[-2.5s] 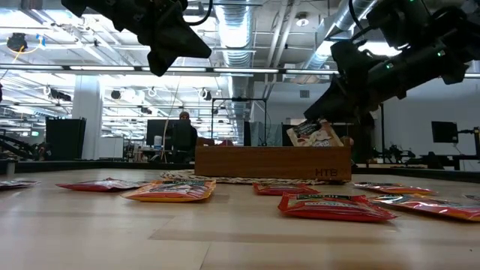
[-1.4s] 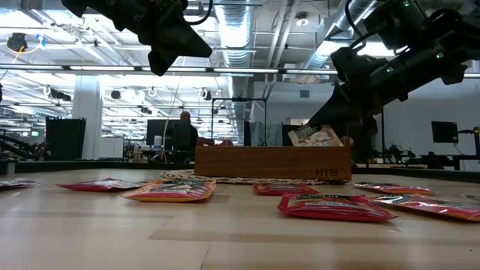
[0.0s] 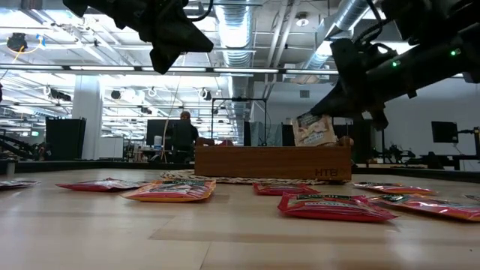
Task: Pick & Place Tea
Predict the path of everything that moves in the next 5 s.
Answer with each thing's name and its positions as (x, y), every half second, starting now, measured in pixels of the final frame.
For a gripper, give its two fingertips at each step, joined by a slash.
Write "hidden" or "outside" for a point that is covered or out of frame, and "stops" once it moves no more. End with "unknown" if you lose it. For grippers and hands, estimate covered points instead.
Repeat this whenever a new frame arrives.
beige tea packet: (314, 133) (318, 133) (321, 133) (318, 135) (314, 143) stops
robot's left gripper: (212, 47)/(212, 47) (212, 46)/(212, 46) (212, 46)/(212, 46) (212, 45)/(212, 45) (211, 43)/(211, 43) (211, 43)/(211, 43) (211, 43)/(211, 43) (211, 42)/(211, 42) (214, 33)/(214, 33) stops
robot's right gripper: (311, 113)/(311, 113) (322, 116)/(322, 116) (319, 111)/(319, 111) (315, 115)/(315, 115) (312, 121)/(312, 121) (314, 123)/(314, 123) (311, 124)/(315, 127) (311, 99)/(316, 104) (310, 113)/(314, 118) (313, 119)/(318, 123) (314, 124)/(319, 126)

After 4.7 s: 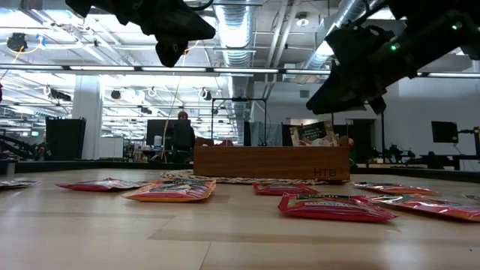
robot's left gripper: (214, 32)/(214, 32) (214, 32)/(214, 32) (214, 32)/(214, 32) (212, 36)/(212, 36) (212, 36)/(212, 36) (211, 38)/(211, 38) (203, 53)/(203, 53) (201, 57)/(201, 57) stops
robot's right gripper: (306, 108)/(311, 112) (315, 124)/(320, 126) (304, 102)/(310, 104) (367, 24)/(367, 33) (469, 49)/(461, 65) outside outside outside outside outside outside

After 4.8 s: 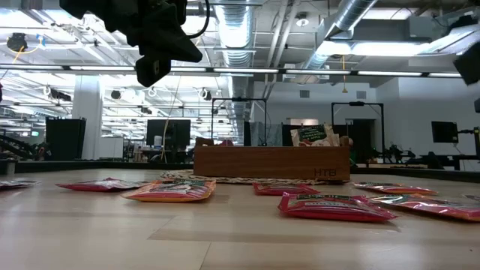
orange and pink tea packet: hidden hidden hidden hidden (432, 71) (306, 28) (262, 16) (253, 18) (246, 20) (242, 21) (240, 27)
robot's left gripper: (201, 57)/(201, 57) (201, 57)/(201, 57) (201, 57)/(201, 57) (201, 57)/(201, 57) (218, 23)/(218, 23) outside (231, 10)/outside (231, 19)/outside (233, 29)/(237, 8) (234, 26)/(235, 16) (234, 23)/(234, 23)
robot's right gripper: outside outside outside outside (414, 65)/(414, 65) (301, 34)/(301, 34) (260, 13)/(260, 13) (250, 15)/(250, 15) (243, 18)/(243, 18) (241, 17)/(241, 17) (244, 13)/(244, 13)

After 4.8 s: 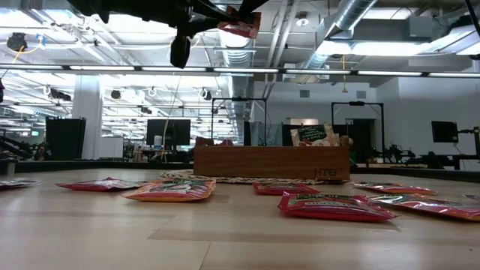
beige tea packet: (315, 145) (315, 145) (315, 145) (315, 145) (318, 145) (327, 145) (330, 146) (329, 146) (326, 146) stops
orange and pink tea packet: (240, 23) (240, 32) (252, 71) (264, 109) (270, 123) (276, 110) (283, 111) (285, 120) (283, 126) (281, 132) (276, 141)
wooden tea box: (271, 162) (271, 162) (271, 162) (271, 162) (275, 162) (284, 162) (287, 162) (286, 162) (284, 162) stops
robot's left gripper: (234, 22)/(234, 22) (235, 28)/(235, 28) (271, 75)/(271, 75) (264, 108)/(264, 108) (266, 117)/(266, 117) (272, 101)/(272, 101) (280, 102)/(280, 102) (280, 117)/(280, 117) (277, 126)/(277, 126) (276, 125)/(277, 124) (275, 118)/(279, 112)
robot's right gripper: (241, 14)/(241, 14) (273, 11)/(273, 8) (325, 7)/(326, 7) (324, 6)/(325, 7) (322, 5)/(323, 6) (319, 3)/(320, 4) outside/(314, 1) outside outside outside outside

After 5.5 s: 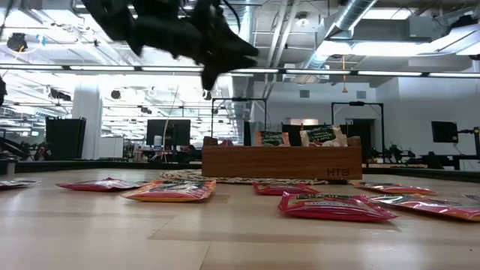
orange and pink tea packet: (391, 188) (391, 188) (391, 188) (391, 189) (391, 189) (399, 189) (417, 189) (430, 191) (432, 191) (431, 191) (417, 187)
robot's left gripper: (256, 61)/(257, 52) (180, 81)/(183, 73) (162, 99)/(166, 92) (162, 99)/(166, 92) (162, 99)/(166, 92) (162, 99)/(166, 92) (164, 98)/(167, 92) stops
robot's right gripper: outside/(343, 4) (431, 104)/(421, 106) (409, 156)/(393, 156) (404, 183)/(394, 180) (401, 187)/(392, 186) (397, 186)/(396, 186) (439, 193)/(445, 190) (463, 170)/(462, 169) (421, 163)/(414, 160) (429, 189)/(420, 184) (418, 196)/(414, 193)

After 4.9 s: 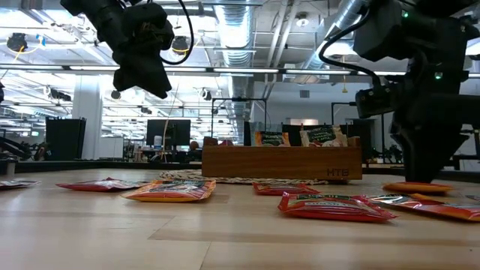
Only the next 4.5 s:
orange and pink tea packet: (418, 187) (416, 184) (408, 111) (328, 105) (279, 106) (278, 117) (277, 128) (276, 138) (275, 144) (275, 151)
robot's right gripper: (418, 196)/(412, 193) (419, 195)/(419, 194) (405, 113)/(405, 113) (288, 81)/(288, 81) (275, 96)/(275, 96) (274, 116)/(274, 116) (277, 124)/(277, 124) (280, 125)/(280, 125) (283, 138)/(282, 132) (300, 99)/(298, 90)

